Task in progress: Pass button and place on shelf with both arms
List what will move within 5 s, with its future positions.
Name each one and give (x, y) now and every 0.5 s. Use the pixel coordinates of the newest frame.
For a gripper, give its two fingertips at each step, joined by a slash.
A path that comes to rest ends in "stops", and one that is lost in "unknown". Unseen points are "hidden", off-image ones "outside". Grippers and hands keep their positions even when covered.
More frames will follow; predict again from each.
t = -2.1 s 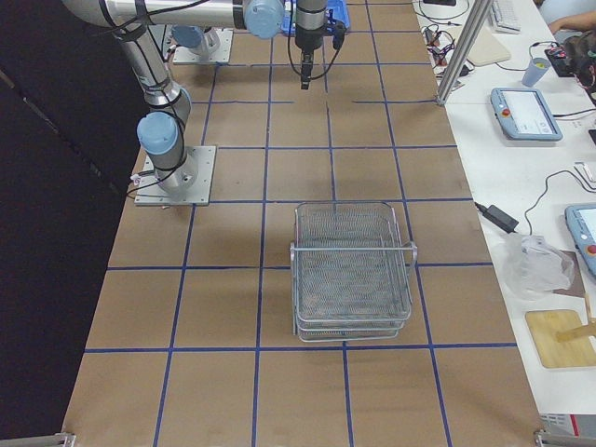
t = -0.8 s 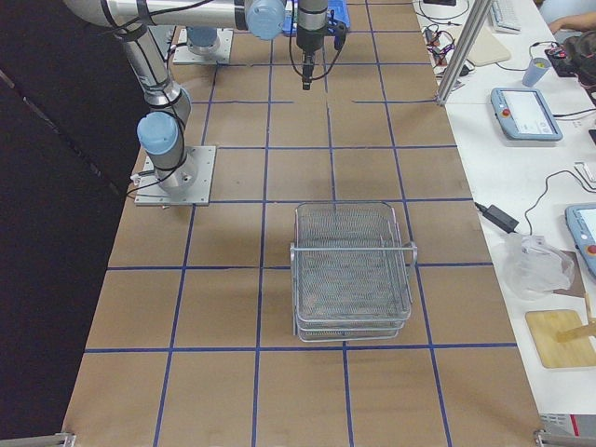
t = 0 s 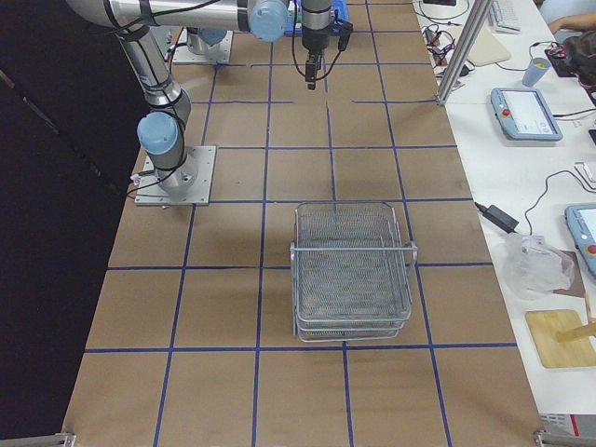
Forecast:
robot's left gripper: outside outside (330, 8)/(314, 3) (324, 17)/(310, 12) (324, 19)/(310, 14) (323, 19)/(310, 15) (322, 18)/(315, 16) (325, 16)/(318, 15) (326, 16)/(319, 14) (326, 19)/(318, 17) (329, 27)/(321, 26)
robot's right gripper: (317, 70)/(312, 88) (322, 71)/(310, 88) (324, 71)/(303, 84) (324, 68)/(298, 75) stops

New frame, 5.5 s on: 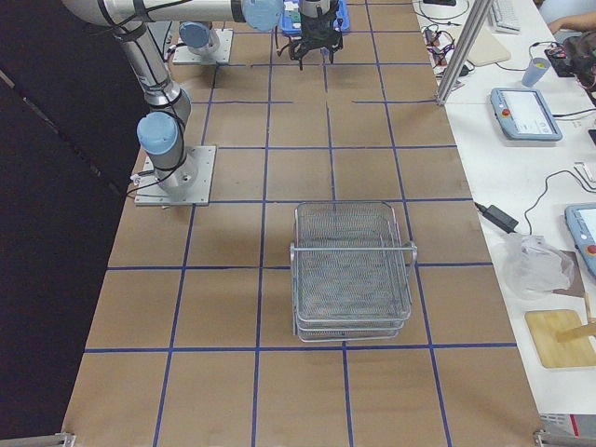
robot's left gripper: (330, 44)/(321, 44) (331, 55)/(322, 55) (332, 57)/(321, 58) (331, 55)/(320, 56) (332, 51)/(321, 52) (332, 51)/(321, 52) (332, 51)/(321, 52) (334, 48)/(323, 50) (335, 47)/(323, 48) stops
robot's right gripper: (330, 63)/(303, 68) (336, 63)/(307, 68) (339, 70)/(311, 72) (341, 68)/(313, 69) (332, 64)/(304, 67) (329, 55)/(310, 71) (327, 53)/(321, 74) (324, 52)/(332, 72) (318, 44)/(340, 57) (316, 43)/(342, 49) (318, 44)/(345, 49)

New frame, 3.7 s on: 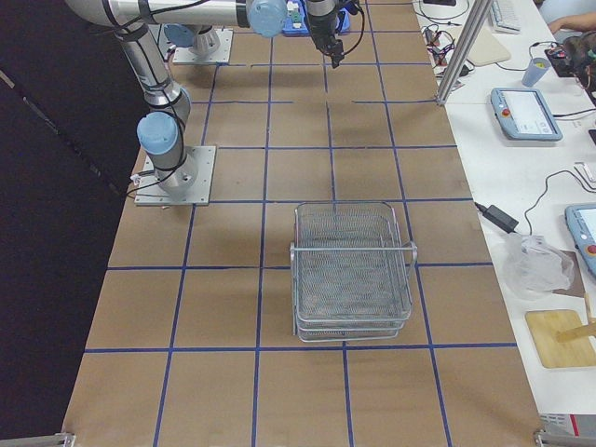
robot's left gripper: (335, 48)/(323, 49) (334, 46)/(323, 47) (334, 44)/(323, 45) (333, 44)/(321, 45) (332, 45)/(321, 46) (334, 40)/(323, 42) (333, 38)/(322, 40) (331, 36)/(320, 37) (331, 34)/(319, 35) (328, 32)/(316, 34) (326, 32)/(314, 33)
robot's right gripper: (321, 49)/(336, 67) (316, 42)/(341, 52) (316, 44)/(343, 50) (320, 41)/(347, 46) (317, 37)/(345, 40) (312, 35)/(340, 38) (311, 33)/(339, 35) (311, 33)/(337, 35) (310, 30)/(335, 32) (315, 31)/(330, 31) (316, 32)/(329, 32)

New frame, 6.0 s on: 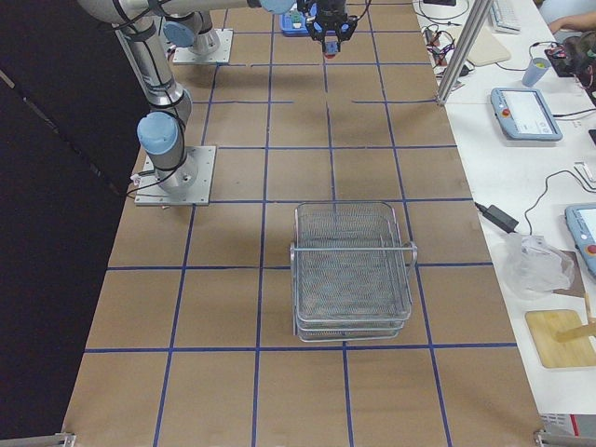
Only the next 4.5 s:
red-capped push button with blue base: (331, 47) (344, 95) (349, 159) (348, 200) (341, 220) (337, 233) stops
robot's left gripper: (332, 23)/(312, 26) (334, 4)/(325, 12) outside/(325, 0) outside stops
robot's right gripper: (325, 48)/(338, 49) (341, 94)/(354, 98) (350, 158)/(362, 165) (345, 199)/(356, 208) (341, 206)/(352, 216) (331, 197)/(355, 219) (332, 151)/(346, 178) (334, 84)/(332, 106) (316, 62)/(312, 79) (311, 68)/(306, 85)

